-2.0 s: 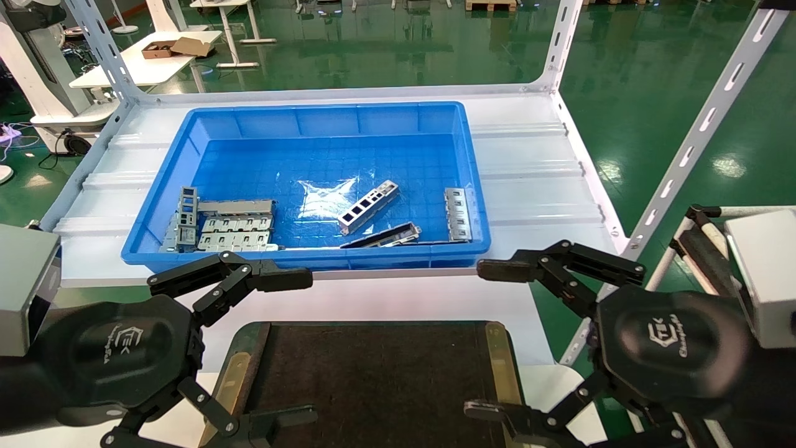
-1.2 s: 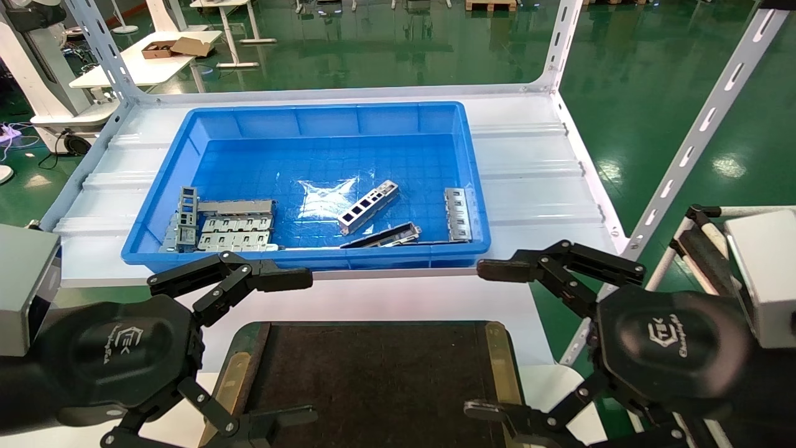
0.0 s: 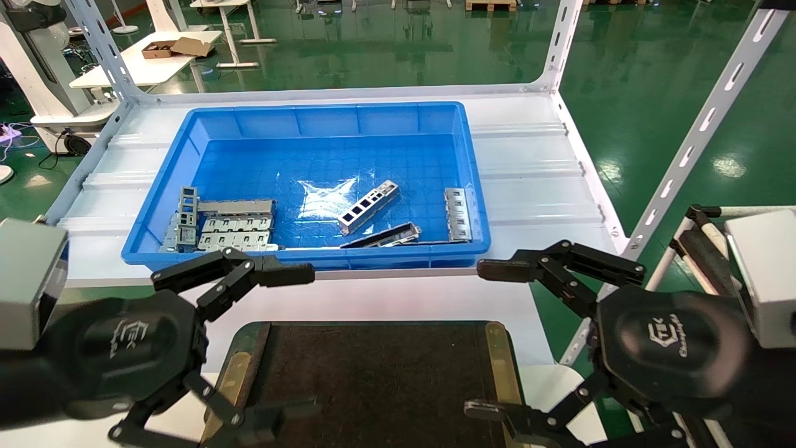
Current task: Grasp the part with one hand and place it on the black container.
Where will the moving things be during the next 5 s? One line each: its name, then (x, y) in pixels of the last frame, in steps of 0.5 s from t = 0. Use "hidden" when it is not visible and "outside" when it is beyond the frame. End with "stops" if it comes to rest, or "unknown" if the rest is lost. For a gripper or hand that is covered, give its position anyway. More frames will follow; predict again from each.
perforated silver metal bracket: (368, 207) (368, 207) (368, 207) (368, 207) (368, 207) (368, 207) (368, 206) (365, 206) (362, 205) (376, 237) (390, 269)
robot's left gripper: (273, 329) (314, 262) (345, 201) (353, 187) (353, 186) (352, 193) (353, 196) (357, 199) (356, 196) (363, 154) (366, 190)
robot's right gripper: (552, 343) (552, 343) (552, 343) (552, 343) (552, 343) (549, 343) (539, 341) (531, 340) stops

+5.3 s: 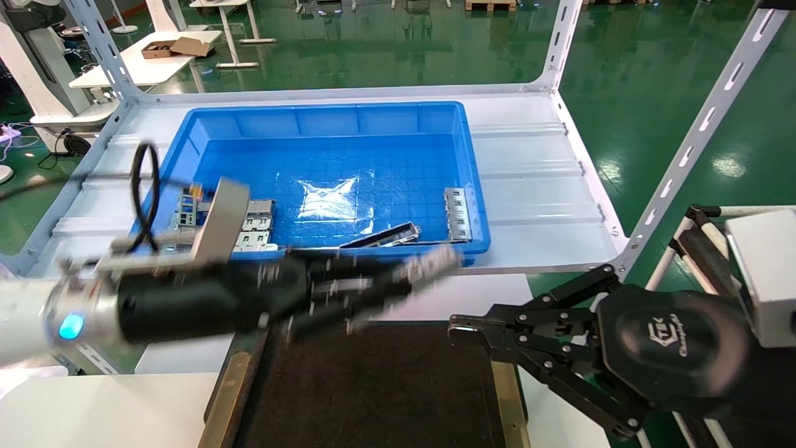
perforated silver metal bracket: (398, 289) (385, 376) (379, 404) (378, 393) (377, 382) (378, 381) (379, 387) (382, 392) stops
robot's left gripper: (375, 273) (374, 379) (373, 383) (380, 370) (373, 375) (373, 381) (374, 386) (373, 389) (377, 381) (365, 398) (328, 405)
robot's right gripper: (529, 340) (529, 340) (529, 340) (529, 340) (529, 340) (529, 340) (529, 340) (530, 340) (533, 341) (544, 342) (551, 343)

